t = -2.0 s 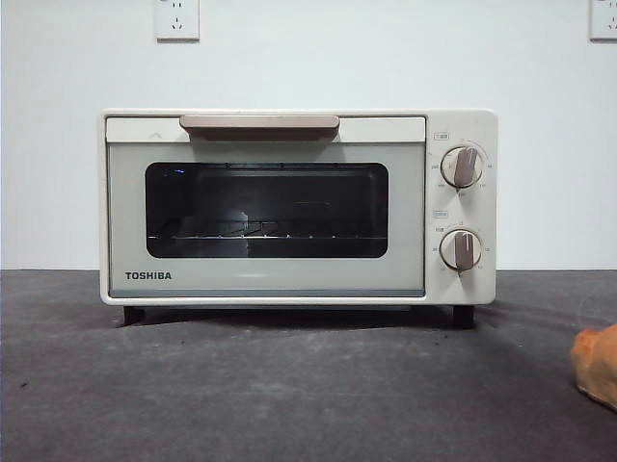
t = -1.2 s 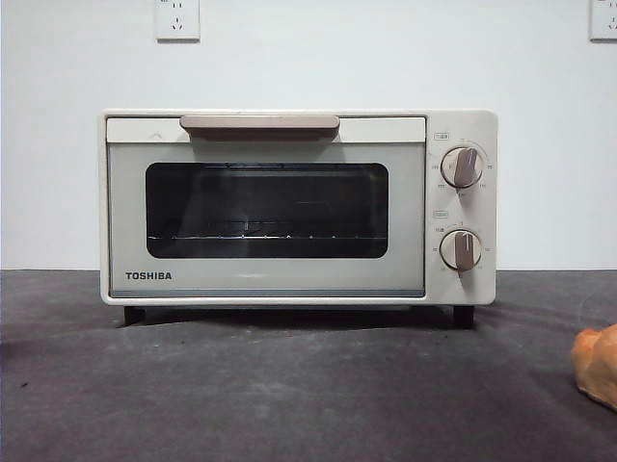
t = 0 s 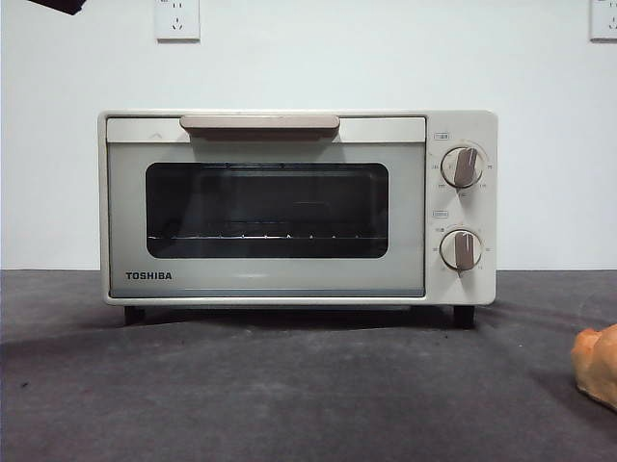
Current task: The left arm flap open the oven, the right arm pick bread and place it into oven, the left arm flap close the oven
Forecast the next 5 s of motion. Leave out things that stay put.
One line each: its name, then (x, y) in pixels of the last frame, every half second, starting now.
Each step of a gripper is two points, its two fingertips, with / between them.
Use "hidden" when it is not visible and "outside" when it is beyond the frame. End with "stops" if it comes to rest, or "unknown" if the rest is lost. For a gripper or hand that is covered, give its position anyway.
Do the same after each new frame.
golden bread loaf: (602, 367) (602, 367) (602, 367) (602, 367) (602, 367) (602, 363) (608, 255) (613, 115) hidden hidden hidden
left gripper: (75, 13)/(80, 8) (47, 52)/(51, 48) (54, 46)/(57, 42) (56, 43)/(60, 39) (56, 44)/(59, 40) (55, 44)/(59, 40) (109, 34)/(113, 29) (198, 46)/(203, 40) (237, 105)/(242, 102) (251, 122)/(257, 118) (254, 158)/(261, 153)
right gripper: outside outside outside (605, 231)/(615, 231) (592, 322)/(615, 316) (602, 366)/(615, 374) (615, 322)/(615, 361) outside outside outside outside

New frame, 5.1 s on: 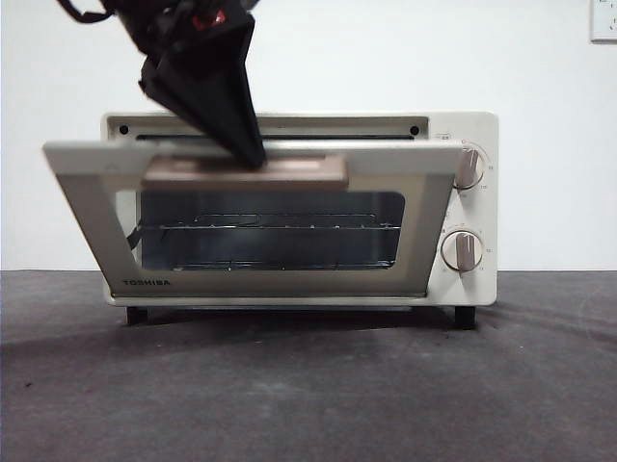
golden bread loaf: hidden hidden hidden (573, 25) (339, 102) (317, 194) (334, 190) (339, 207) (344, 221) stops
oven door with glass window: (258, 217) (254, 245) (253, 310) (254, 325) stops
left gripper: (255, 167)/(261, 163) (230, 247)/(237, 241) (209, 290)/(218, 285) (166, 96)/(175, 89) outside outside outside outside outside outside (49, 186)/(61, 180)
right gripper: outside outside outside (544, 7)/(615, 24) (315, 84)/(361, 104) (305, 176)/(340, 195) (322, 174)/(354, 191) (309, 185)/(361, 214) (288, 182)/(367, 225) (316, 92)/(413, 151) outside

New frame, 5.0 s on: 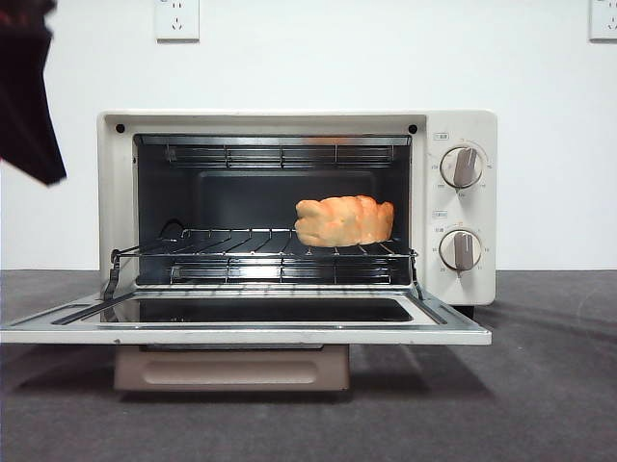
golden bread loaf: (344, 221) (344, 221) (344, 221) (344, 221) (345, 220) (346, 216) (347, 209) (344, 213) stops
oven door with glass window: (254, 325) (254, 325) (254, 325) (254, 325) (255, 322) (255, 304) (259, 245) (266, 212) (267, 206) stops
left gripper: (51, 184)/(63, 178) (21, 223)/(32, 218) outside outside (1, 358)/(4, 354) (13, 354)/(21, 347) (67, 289)/(75, 282) (135, 164)/(139, 158) (149, 84)/(152, 78) (144, 22)/(147, 17) outside

